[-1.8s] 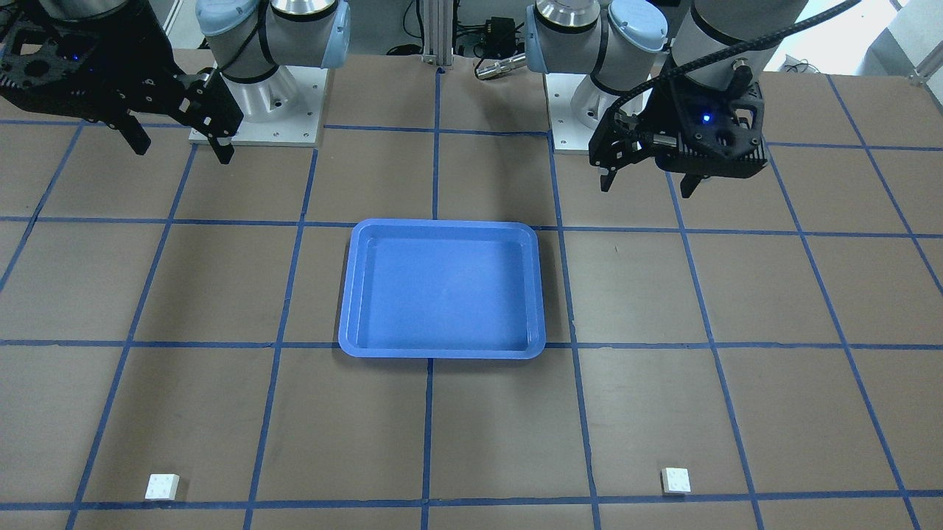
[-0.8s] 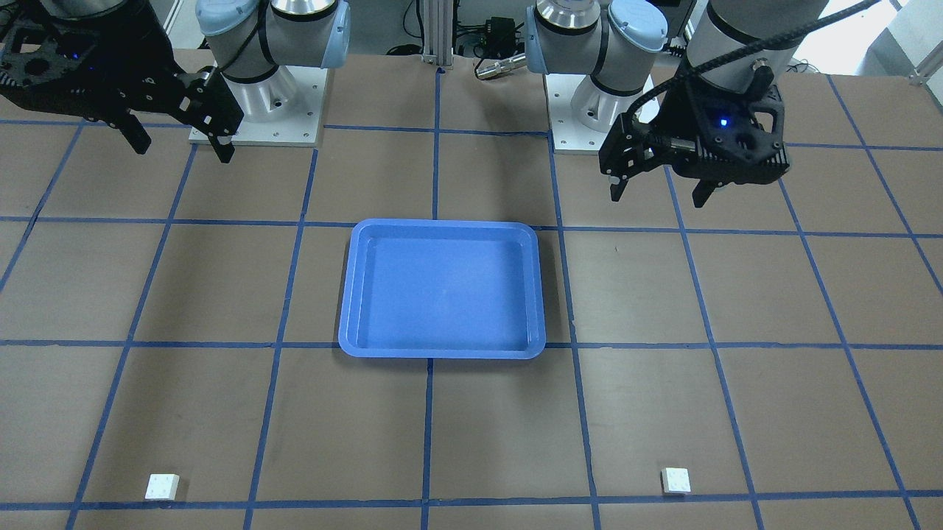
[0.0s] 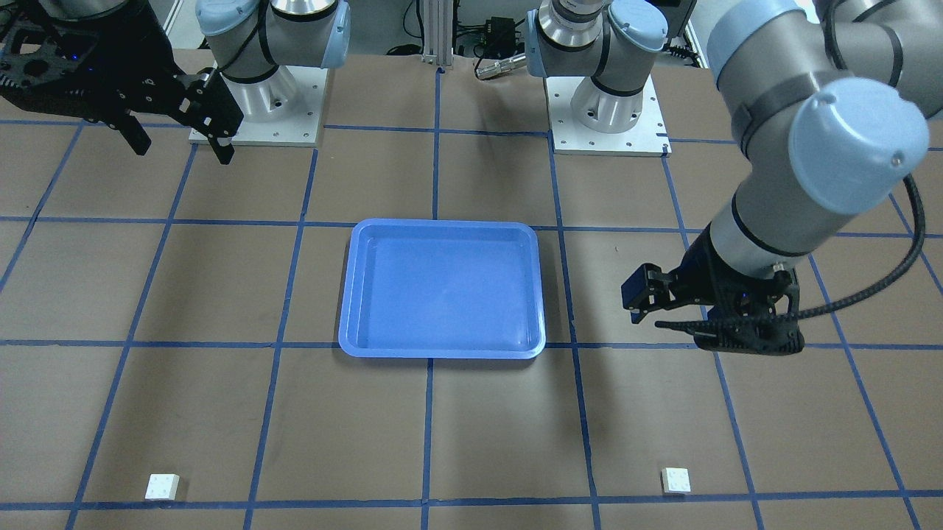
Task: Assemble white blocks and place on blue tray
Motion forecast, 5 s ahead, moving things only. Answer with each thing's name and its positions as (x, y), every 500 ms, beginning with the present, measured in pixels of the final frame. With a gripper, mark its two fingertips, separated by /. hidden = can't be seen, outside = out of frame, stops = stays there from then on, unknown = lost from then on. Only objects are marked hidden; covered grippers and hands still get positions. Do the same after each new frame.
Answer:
small white block: (676, 480) (676, 480) (676, 480) (676, 480) (676, 480) (676, 480) hidden hidden (591, 367) (513, 314) (461, 280)
robot's left gripper: (704, 322)/(634, 317) (727, 394)/(661, 386) (742, 469)/(676, 459) (716, 490)/(655, 479) (705, 484)/(647, 476) (695, 482)/(644, 476) (682, 486)/(659, 483) (676, 465)/(653, 462) (609, 381)/(587, 379) (522, 306)/(499, 304) (458, 288)/(437, 287)
robot's right gripper: (226, 159)/(150, 151) (225, 161)/(148, 153) (221, 197)/(142, 202) (216, 298)/(146, 315) (214, 402)/(156, 449) (193, 443)/(154, 507) (178, 453)/(151, 518) (177, 452)/(151, 515) (181, 442)/(159, 504) (169, 439)/(150, 503) (169, 452)/(153, 518)

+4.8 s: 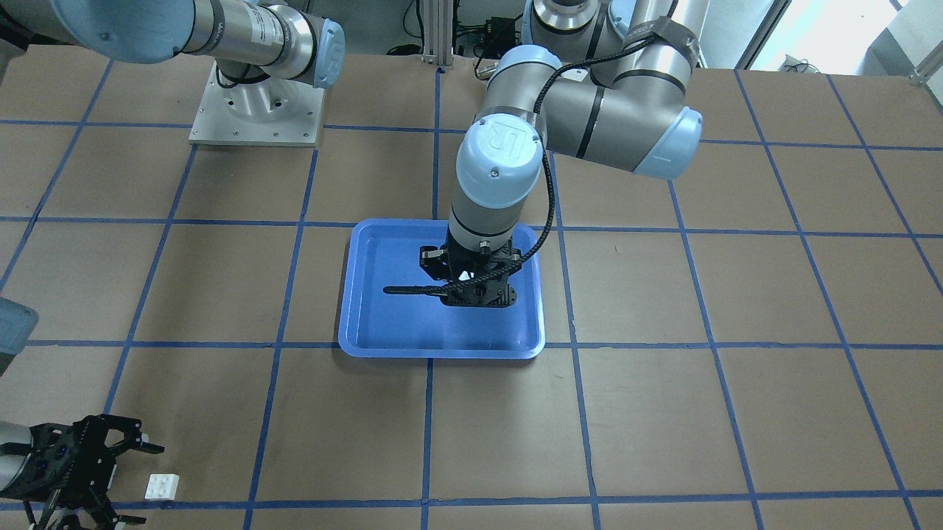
small white block: (162, 487) (163, 483) (163, 478) (200, 434) (249, 376) (297, 319) (355, 301) (402, 289) (417, 286) stops
small white block: (461, 280) hidden hidden hidden hidden hidden hidden (445, 292) stops
robot's left gripper: (475, 286)/(453, 286) (454, 288)/(434, 287) (457, 291)/(437, 291) (456, 293)/(436, 292) (455, 292)/(430, 291) (471, 295)/(437, 293) (476, 290)/(455, 287) (466, 286)/(466, 286) (462, 285)/(461, 285) stops
robot's right gripper: (164, 452)/(145, 518) (176, 448)/(161, 512) (176, 461)/(169, 497) (175, 454)/(170, 480) (228, 385)/(227, 410) (306, 308)/(305, 331) (376, 291)/(375, 311) (410, 281)/(408, 299) (425, 277)/(423, 295) stops

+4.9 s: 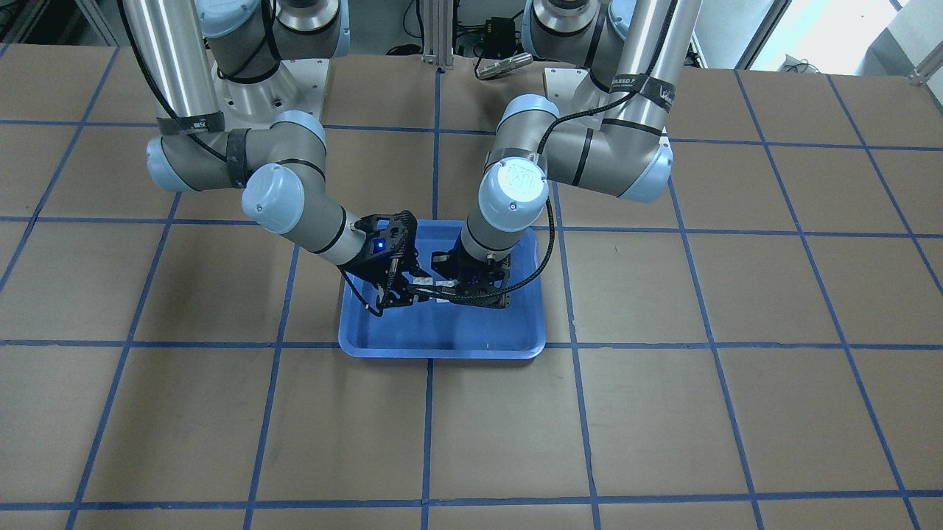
robot's left gripper: (458, 284)/(458, 284) (458, 284)/(458, 284) (459, 284)/(458, 284) (459, 284)/(458, 284) (461, 285)/(461, 285) (462, 286)/(461, 286) (460, 286)/(459, 286) (457, 286)/(456, 286) (455, 286)/(454, 286) (488, 296)/(484, 296) (584, 254)/(560, 251)
robot's right gripper: (430, 279)/(427, 297) (434, 281)/(432, 299) (434, 278)/(431, 300) (429, 266)/(423, 312) (397, 279)/(385, 330) (319, 251)/(292, 310) (253, 201)/(202, 257) (257, 183)/(184, 216) (274, 179)/(195, 194) (249, 183)/(166, 189) (239, 180)/(159, 173)

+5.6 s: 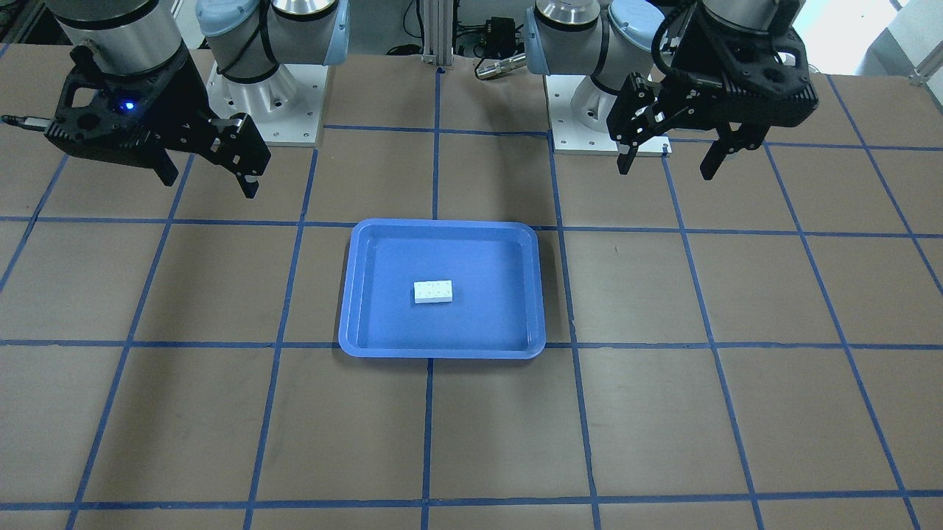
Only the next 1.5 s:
robot's left gripper: (697, 178)/(622, 173) (692, 208)/(621, 204) stops

